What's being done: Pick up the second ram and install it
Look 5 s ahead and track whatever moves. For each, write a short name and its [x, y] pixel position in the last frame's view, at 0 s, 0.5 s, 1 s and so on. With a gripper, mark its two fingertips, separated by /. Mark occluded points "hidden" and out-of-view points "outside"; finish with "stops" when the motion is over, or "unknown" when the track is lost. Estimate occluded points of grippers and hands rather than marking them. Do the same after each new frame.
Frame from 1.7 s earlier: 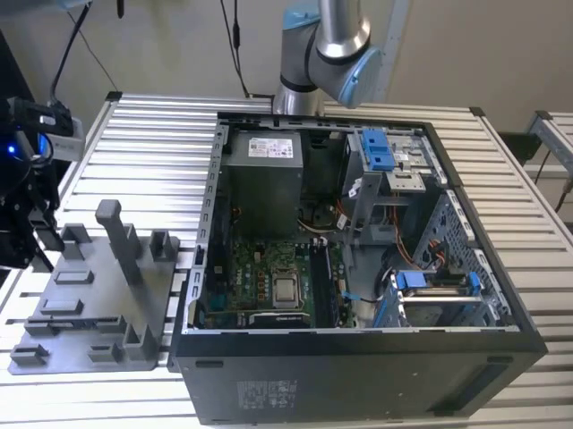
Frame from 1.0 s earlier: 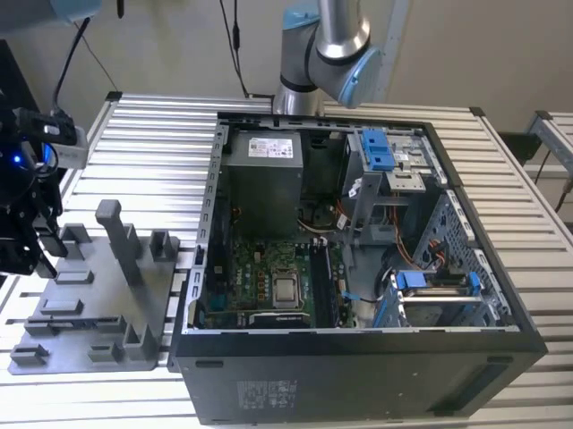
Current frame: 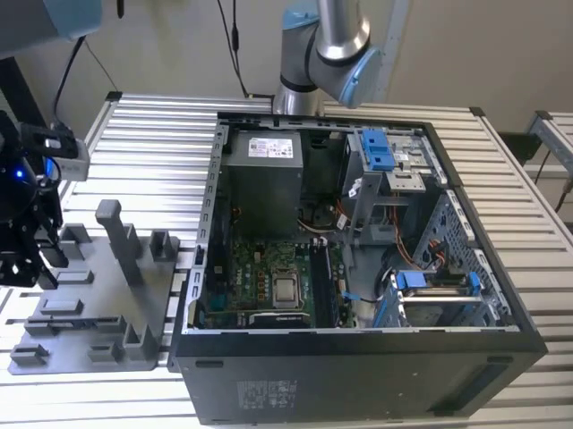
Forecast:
black robot gripper: [66, 265]/[56, 288] [68, 273]/[58, 295] [70, 279]/[60, 302] [72, 285]/[63, 308] [74, 292]/[65, 313] [76, 298]/[67, 319] [78, 303]/[70, 324] [80, 307]/[72, 328] stops

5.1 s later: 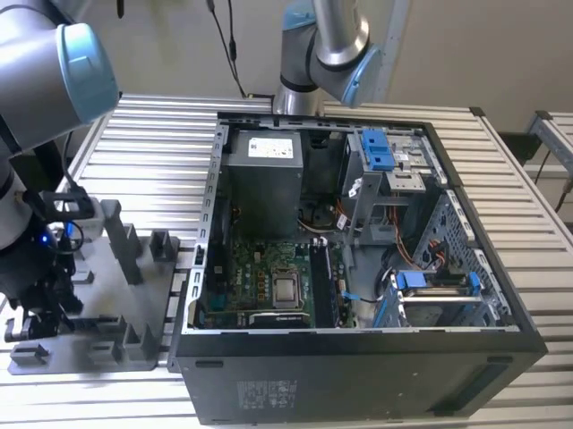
RAM stick: [74, 324] [74, 324] [74, 324] [74, 324] [74, 324] [74, 324] [74, 324] [74, 324] [74, 324] [72, 319] [68, 313]
black robot gripper: [81, 310]/[73, 332] [81, 311]/[73, 333] [81, 312]/[73, 334] [81, 313]/[73, 334] [78, 318]/[75, 328] [77, 320]/[75, 326] [76, 321]/[75, 324] [76, 321]/[75, 324] [76, 321]/[75, 324] [73, 316]/[72, 319] [70, 309]/[69, 313]

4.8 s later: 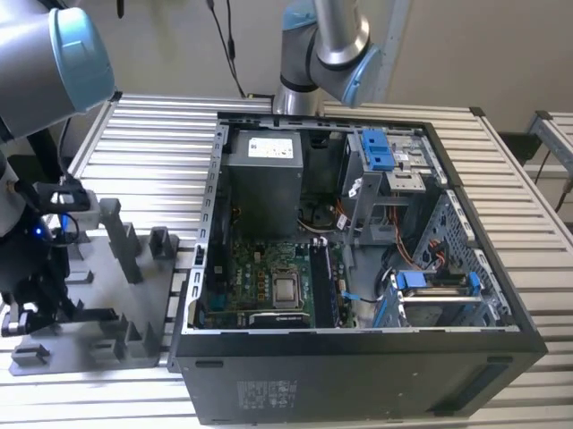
RAM stick: [70, 316] [65, 307] [60, 299] [56, 293] [53, 288] [50, 283] [46, 278] [41, 272] [36, 264] [31, 256] [25, 247]
black robot gripper: [72, 313]/[71, 316] [66, 304]/[65, 308] [61, 296]/[60, 299] [57, 290]/[56, 294] [54, 285]/[53, 288] [50, 280]/[49, 283] [47, 275]/[45, 278] [42, 268]/[41, 271] [37, 260]/[35, 263] [32, 252]/[30, 255] [25, 242]/[23, 245]

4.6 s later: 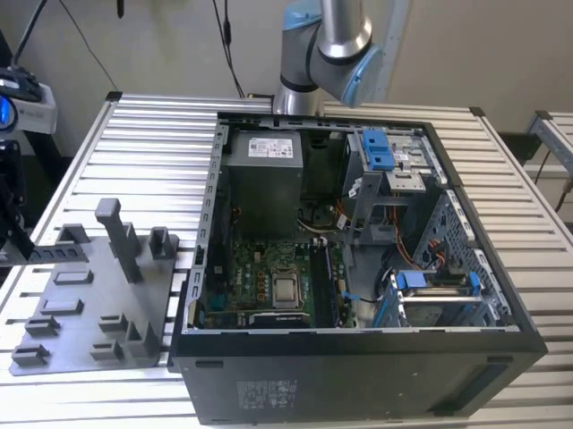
RAM stick: [30, 255] [23, 245] [17, 234] [11, 224] [5, 214] [3, 205] [2, 196] [0, 188] [0, 184] [0, 184] [5, 184]
black robot gripper: [30, 250]/[29, 254] [24, 240]/[22, 243] [17, 229]/[15, 233] [10, 218]/[8, 222] [3, 208]/[1, 211] outside outside outside outside outside outside

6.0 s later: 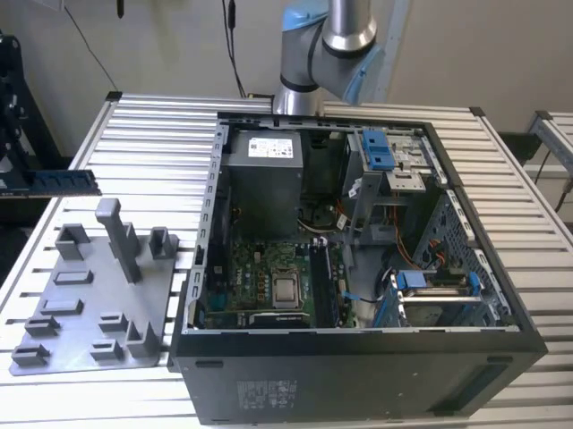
RAM stick: [30, 183] [49, 183] [70, 183] [92, 183] [114, 183] [134, 183] [153, 183] [172, 182] [193, 179] [213, 177] [233, 174]
black robot gripper: [30, 178]/[28, 181] [49, 178]/[48, 181] [70, 178]/[69, 181] [92, 178]/[90, 181] [113, 178]/[112, 181] [133, 178]/[132, 181] [151, 178]/[150, 181] [170, 177]/[169, 180] [190, 174]/[189, 177] [210, 171]/[209, 175] [229, 169]/[229, 172]

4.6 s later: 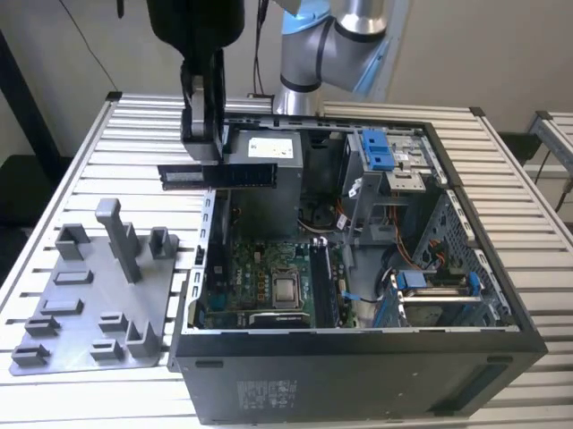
RAM stick: [218, 176] [237, 174] [256, 172] [276, 169] [295, 168] [314, 166] [331, 165] [340, 165] [341, 165] [340, 160] [339, 156]
black robot gripper: [214, 171]/[213, 174] [233, 168]/[233, 172] [254, 166]/[254, 170] [274, 164]/[274, 168] [293, 162]/[294, 166] [312, 161]/[313, 164] [329, 160]/[330, 164] [339, 159]/[339, 163] [339, 159]/[340, 163] [338, 154]/[339, 158] [338, 149]/[338, 153]

